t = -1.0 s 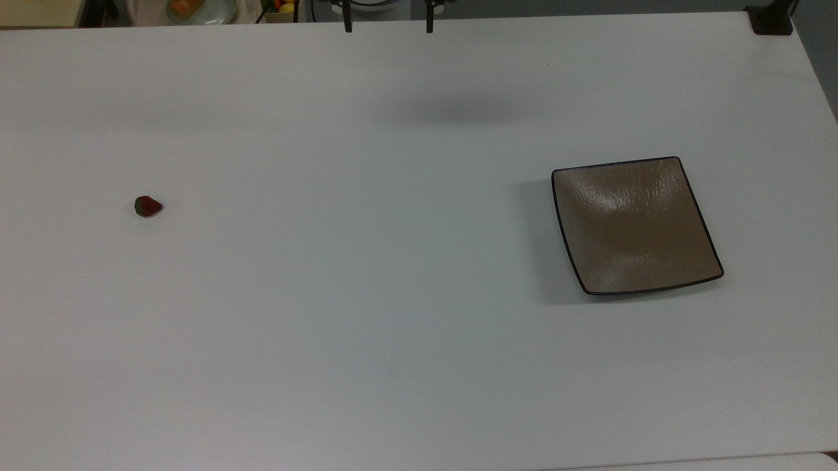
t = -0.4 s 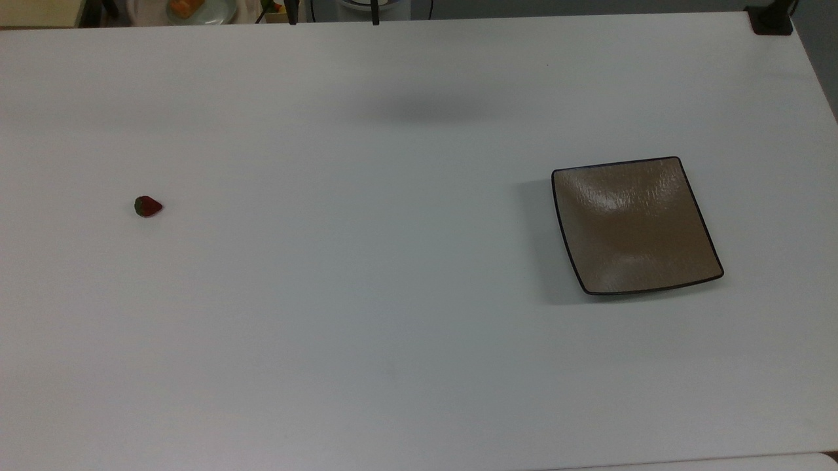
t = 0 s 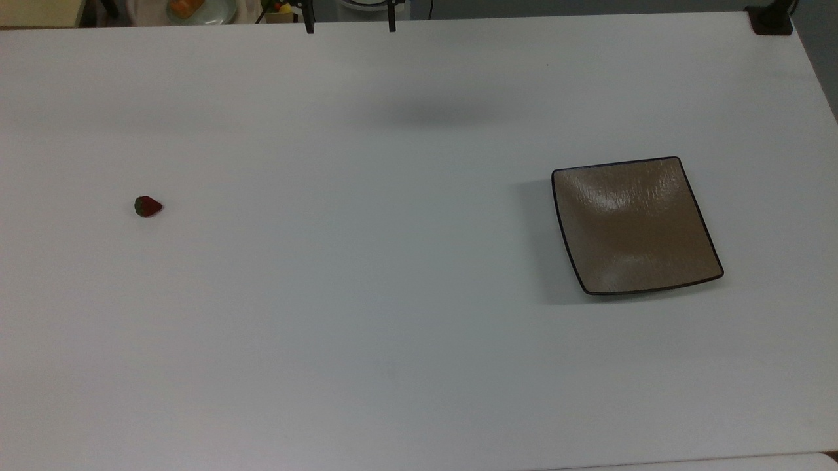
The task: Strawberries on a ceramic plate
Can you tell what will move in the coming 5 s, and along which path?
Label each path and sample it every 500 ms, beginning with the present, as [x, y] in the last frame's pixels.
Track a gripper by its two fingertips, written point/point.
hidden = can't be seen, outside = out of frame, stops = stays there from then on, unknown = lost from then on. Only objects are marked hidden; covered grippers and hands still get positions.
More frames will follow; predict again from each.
red strawberry: [148, 205] [148, 205] [148, 205] [148, 205] [148, 205] [148, 205] [147, 205] [142, 205] [154, 184] [244, 132] [424, 109]
gripper: [316, 29]/[389, 27] [317, 49]/[390, 46] [301, 96]/[371, 95] [216, 114]/[283, 121] [140, 151]/[202, 162] [116, 173]/[173, 184] [125, 204]/[178, 214] [137, 213]/[160, 217] [132, 190]/[157, 194] [224, 138]/[254, 137] [410, 118]/[440, 111]

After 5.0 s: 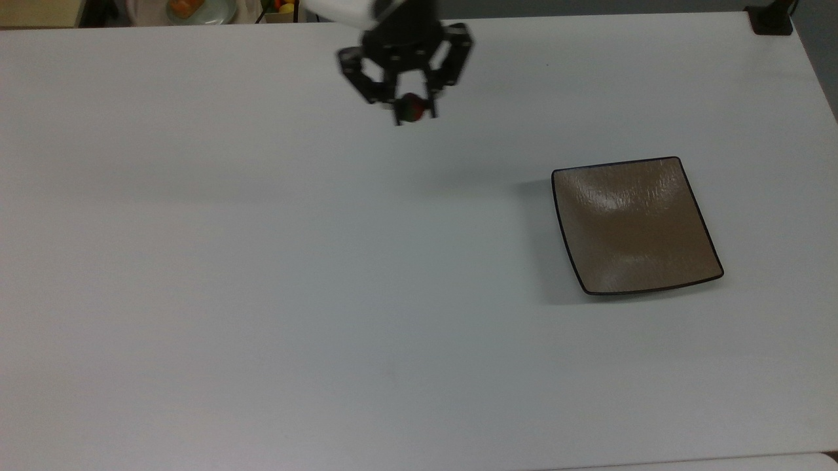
red strawberry: [412, 107] [539, 130] [590, 166] [612, 197] [626, 217] [621, 221] [618, 226] [622, 220] stops
gripper: [393, 118]/[423, 111] [528, 141]/[555, 133] [579, 177]/[602, 169] [607, 212]/[629, 205] [615, 226]/[636, 220] [610, 229]/[640, 220] [598, 225]/[651, 211] [538, 169]/[602, 163] [430, 46]/[502, 51] outside outside

